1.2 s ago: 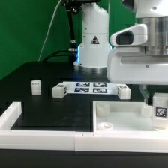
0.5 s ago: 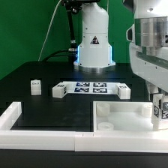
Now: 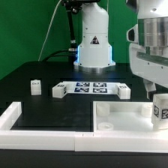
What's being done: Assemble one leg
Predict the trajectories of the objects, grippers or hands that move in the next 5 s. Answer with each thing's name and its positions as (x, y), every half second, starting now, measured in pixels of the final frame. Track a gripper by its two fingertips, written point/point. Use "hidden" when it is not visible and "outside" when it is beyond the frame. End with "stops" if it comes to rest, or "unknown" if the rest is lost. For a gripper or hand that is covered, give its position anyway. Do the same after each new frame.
gripper: (154, 100)/outside (149, 106)/outside (146, 108)/outside (156, 108)/outside (155, 106)/outside (157, 105)/(163, 111) (154, 103)/outside (148, 105)/outside (144, 108)/outside (153, 108)/(166, 108) (155, 106)/outside

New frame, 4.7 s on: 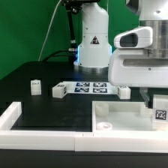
gripper: (153, 108)/outside (155, 106)/(166, 110) (159, 105)/(161, 111) (156, 103)/(166, 114) (148, 104)/outside (144, 107)/outside (149, 108)/outside (151, 107)/(166, 108) (156, 105)/(165, 110) (161, 105)/(162, 110) (163, 103)/(161, 112)

